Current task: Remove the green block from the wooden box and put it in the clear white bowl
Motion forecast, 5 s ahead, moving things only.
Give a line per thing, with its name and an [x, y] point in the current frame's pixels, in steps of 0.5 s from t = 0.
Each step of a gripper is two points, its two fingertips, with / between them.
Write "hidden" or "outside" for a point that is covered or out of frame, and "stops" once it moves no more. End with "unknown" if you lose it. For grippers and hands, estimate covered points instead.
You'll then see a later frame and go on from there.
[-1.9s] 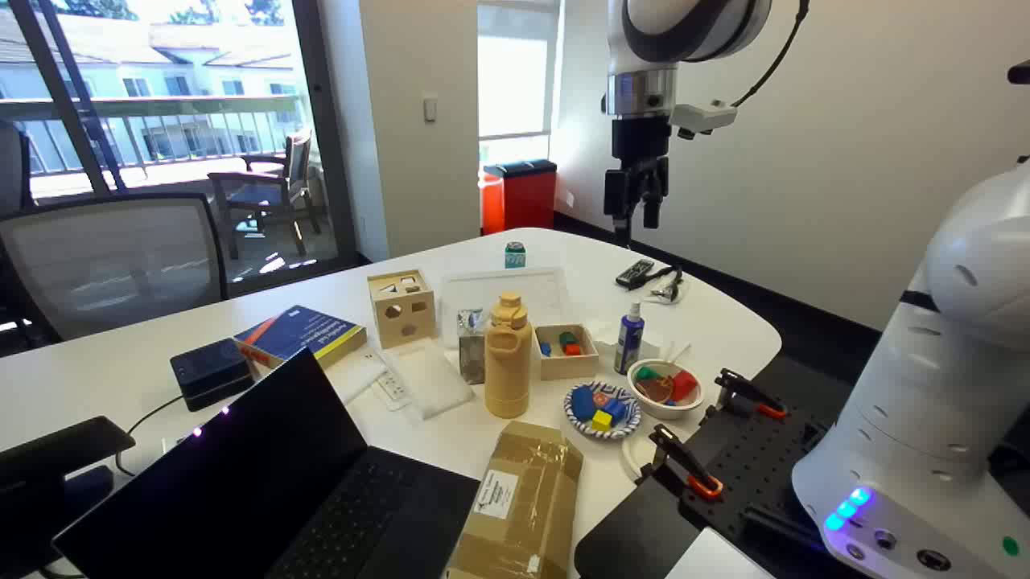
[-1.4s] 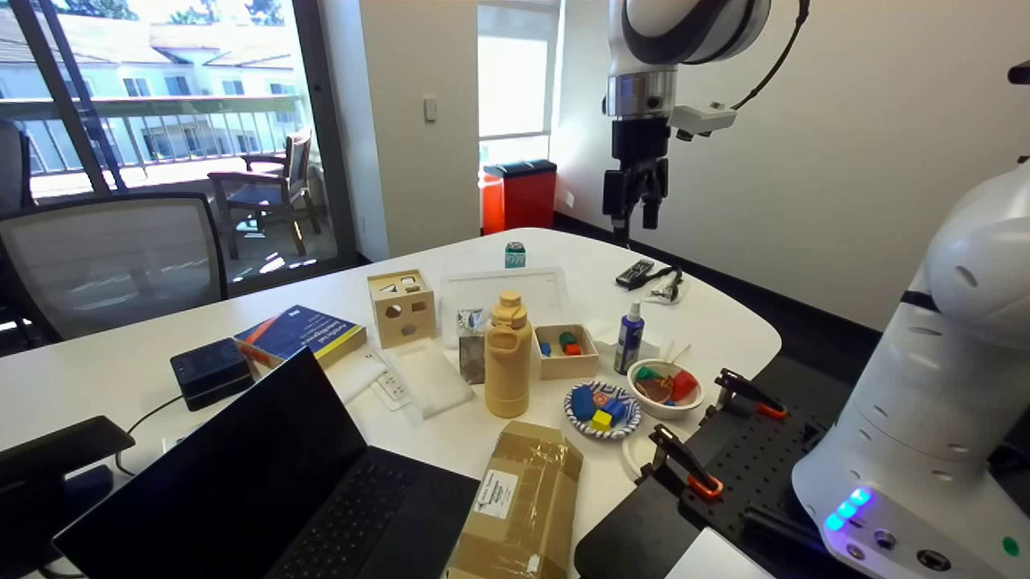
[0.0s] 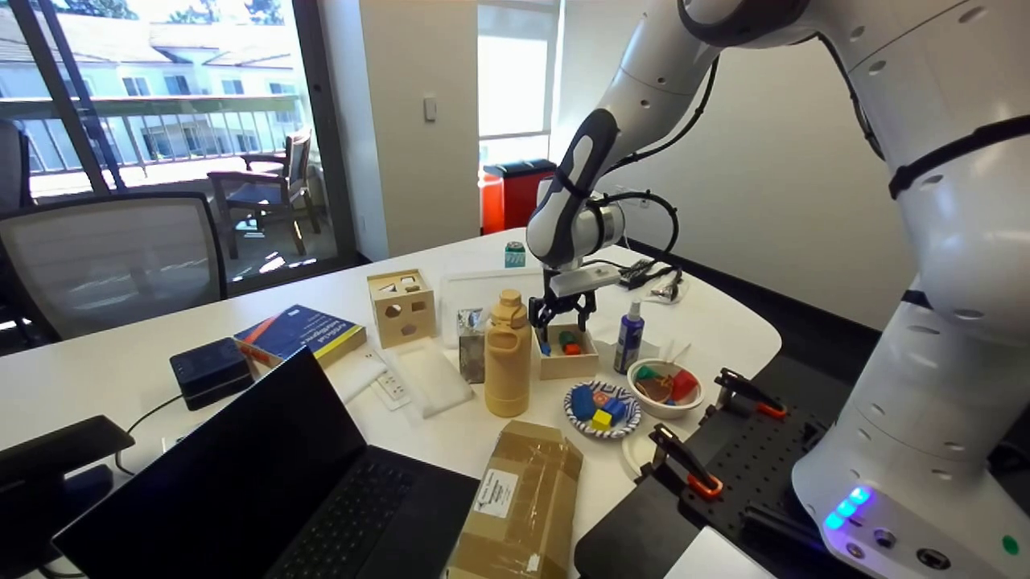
gripper: [580, 330]/[546, 340] [590, 341]/[554, 348] [586, 343]/[551, 348] [583, 342]/[548, 347] [578, 342]/[544, 346] [578, 342]/[544, 346] [580, 343]/[546, 348] [576, 342]/[541, 349] [577, 344]/[543, 351] [573, 345]/[545, 351] [559, 346]/[548, 348]

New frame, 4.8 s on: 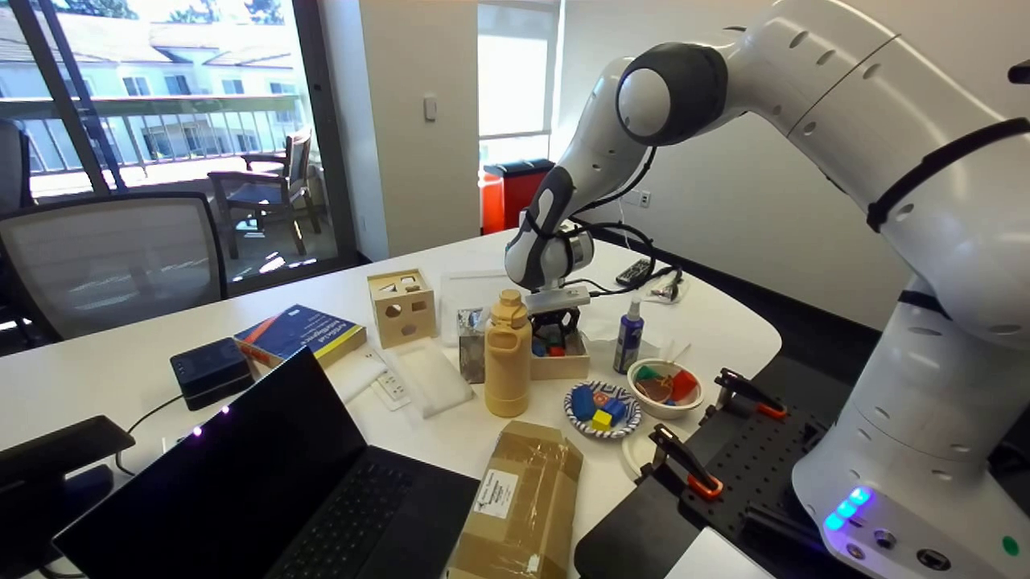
gripper: [564, 347]/[546, 350] [565, 347]/[546, 350] [576, 345]/[542, 351] [575, 350]/[540, 351] [569, 349]/[552, 349] [569, 349]/[545, 350] [558, 351]/[535, 353] [555, 342]/[532, 348] [559, 333]/[525, 343] stops

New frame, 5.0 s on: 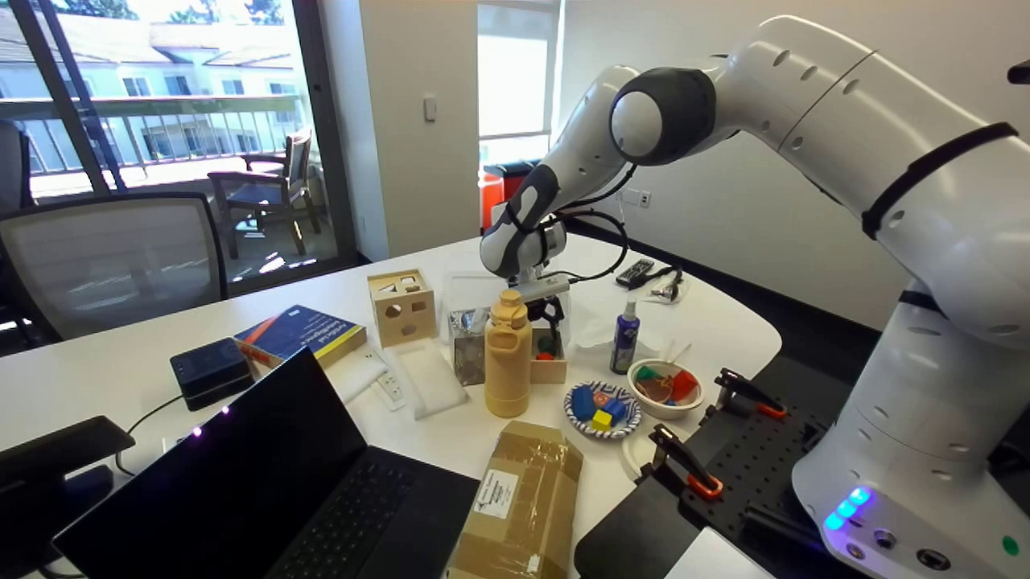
green block: [542, 346] [541, 347] [539, 349] [539, 347] [538, 345] [537, 341] [541, 337] [560, 347] [593, 357] [627, 361] [643, 367]
gripper: [553, 337]/[520, 347] [556, 340]/[523, 350] [543, 343]/[527, 347] [542, 342]/[529, 346] [543, 341]/[530, 345] [538, 333]/[525, 336] [543, 326]/[529, 328] [563, 340]/[547, 342] [600, 348]/[583, 348] [639, 347]/[622, 347] [650, 356]/[633, 356]

